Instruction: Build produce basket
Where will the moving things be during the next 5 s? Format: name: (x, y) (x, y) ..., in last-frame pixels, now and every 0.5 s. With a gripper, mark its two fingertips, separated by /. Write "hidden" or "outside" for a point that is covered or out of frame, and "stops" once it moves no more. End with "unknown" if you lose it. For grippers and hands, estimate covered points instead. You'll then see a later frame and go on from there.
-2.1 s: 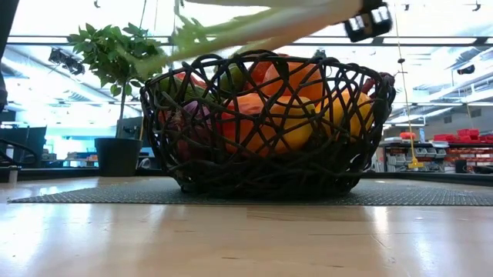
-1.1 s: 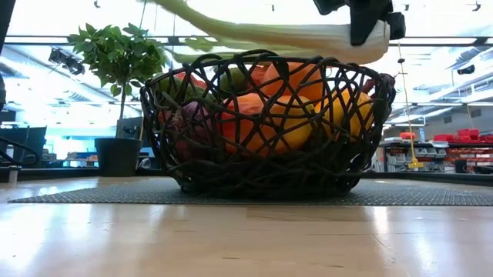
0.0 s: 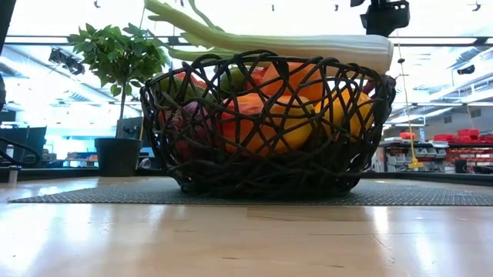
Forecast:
robot's left gripper: outside outside outside outside outside outside outside (138, 7)/(137, 7) (121, 41)/(121, 41) (109, 45)/(109, 45) (112, 51)/(112, 51)
robot's right gripper: (358, 8)/(372, 51) outside/(359, 37) outside outside outside outside (375, 1)/(375, 1) (379, 23)/(379, 25) (370, 48)/(370, 48) (366, 55)/(366, 56) (369, 58)/(369, 59)

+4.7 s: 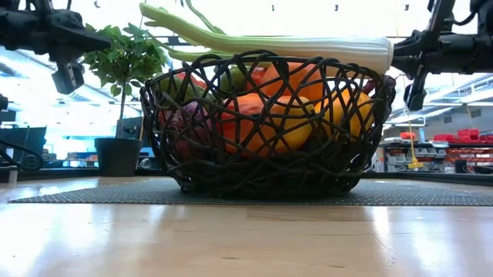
robot's left gripper: (112, 46)/(112, 46) (109, 65)/(108, 65) (124, 68)/(124, 67) (135, 59)/(135, 58) (135, 61)/(134, 59) (126, 60)/(124, 58) (126, 65)/(125, 64) stops
robot's right gripper: (367, 57)/(367, 58) (370, 58)/(370, 58) (372, 80)/(371, 81) (372, 83)/(372, 84) (374, 90)/(374, 91) (379, 72)/(378, 73) (378, 68)/(377, 69) (377, 65)/(377, 66) (377, 73)/(376, 74) (376, 89)/(376, 90) (375, 88)/(375, 89)

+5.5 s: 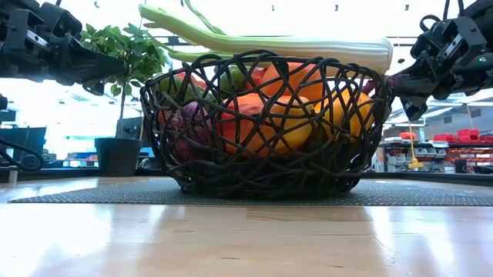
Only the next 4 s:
robot's left gripper: (126, 67)/(125, 66) (125, 65)/(124, 64) (125, 64)/(123, 62) (123, 62)/(122, 61) (118, 59)/(117, 58) stops
robot's right gripper: (375, 88)/(375, 89) (379, 62)/(378, 63) (384, 70)/(383, 71) stops

